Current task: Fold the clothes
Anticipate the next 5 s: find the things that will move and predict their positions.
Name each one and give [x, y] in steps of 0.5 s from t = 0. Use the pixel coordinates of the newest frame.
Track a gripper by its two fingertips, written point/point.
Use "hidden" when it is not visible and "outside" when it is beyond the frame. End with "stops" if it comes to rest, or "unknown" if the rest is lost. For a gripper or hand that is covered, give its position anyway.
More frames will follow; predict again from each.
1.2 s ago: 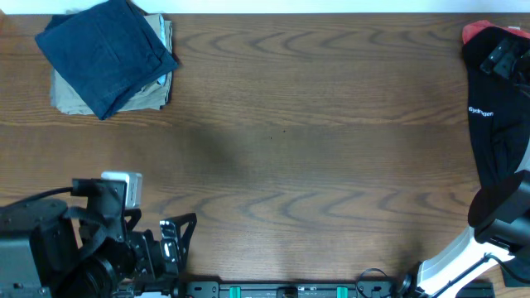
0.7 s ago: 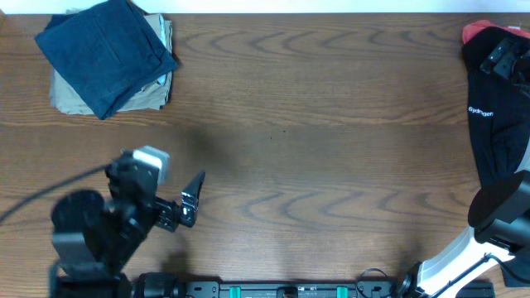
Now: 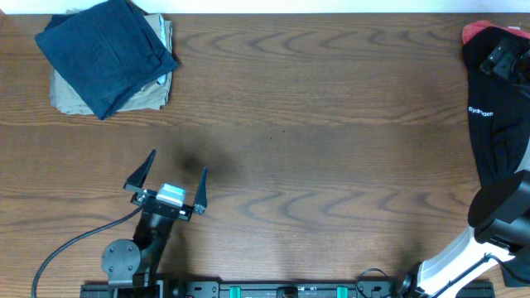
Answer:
robot's left gripper: [157, 151]/[204, 167] [150, 159]/[196, 166] [150, 166]/[194, 169] stops
robot's right gripper: [497, 68]/outside [497, 68]/outside [497, 68]/outside [497, 68]/outside [497, 68]/outside [497, 68]/outside [497, 68]/outside [511, 35]/outside outside [470, 139]/outside [413, 162]/[458, 166]

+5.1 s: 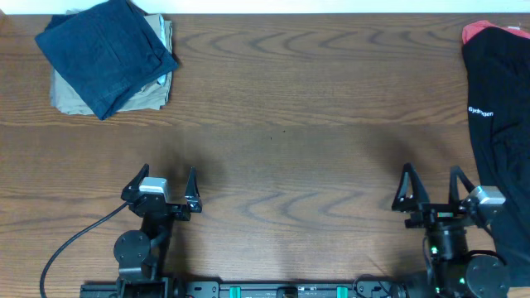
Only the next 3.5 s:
robot's right gripper: [408, 163]/[452, 166] [389, 161]/[430, 160] [377, 163]/[417, 161] [381, 167]/[427, 163] [390, 166]/[437, 164] stops

